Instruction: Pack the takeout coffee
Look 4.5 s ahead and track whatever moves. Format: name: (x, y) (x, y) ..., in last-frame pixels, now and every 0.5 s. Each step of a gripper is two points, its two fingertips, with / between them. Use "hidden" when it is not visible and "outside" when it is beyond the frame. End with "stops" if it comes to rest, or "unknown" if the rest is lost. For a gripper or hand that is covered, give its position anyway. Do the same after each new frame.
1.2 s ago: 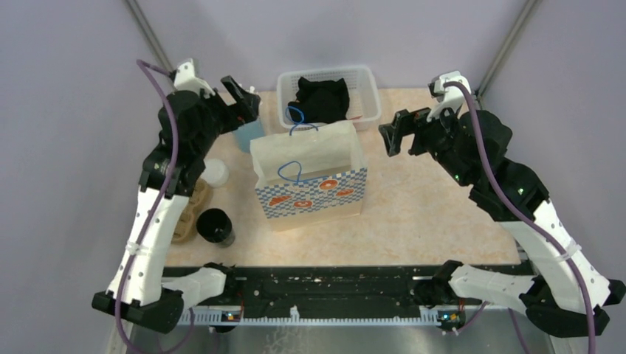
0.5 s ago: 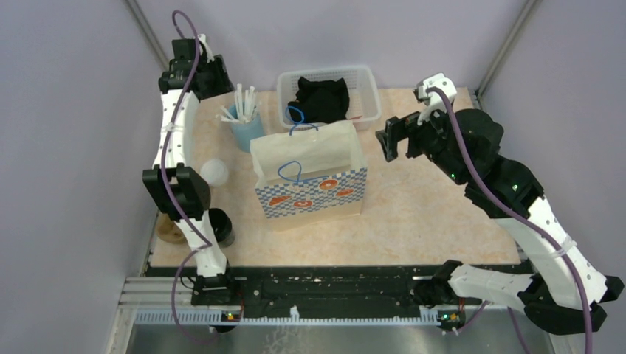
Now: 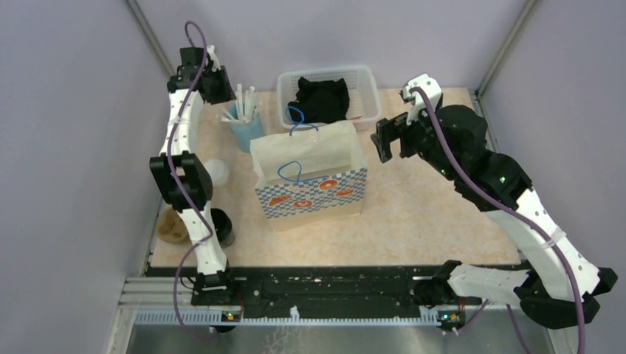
white paper-wrapped straw: (242, 109) (242, 109) (240, 106) (226, 85) (209, 60) (257, 96) (302, 135) (298, 140) hidden hidden
robot's left gripper: (229, 100)/(235, 98) (234, 101)/(237, 100) (235, 96)/(235, 96) (213, 67)/(213, 67) (177, 38)/(177, 38) (219, 81)/(219, 81) (276, 121)/(276, 121) (276, 130)/(286, 124) (233, 117)/(259, 107) (182, 81)/(216, 74)
robot's right gripper: (373, 134)/(407, 116) (371, 133)/(405, 116) (370, 134)/(403, 116) (371, 132)/(405, 114) (375, 132)/(409, 116) (378, 135)/(411, 121) (379, 136)/(412, 123) (383, 138)/(417, 125) (406, 120)/(444, 112) (468, 84)/(512, 86)

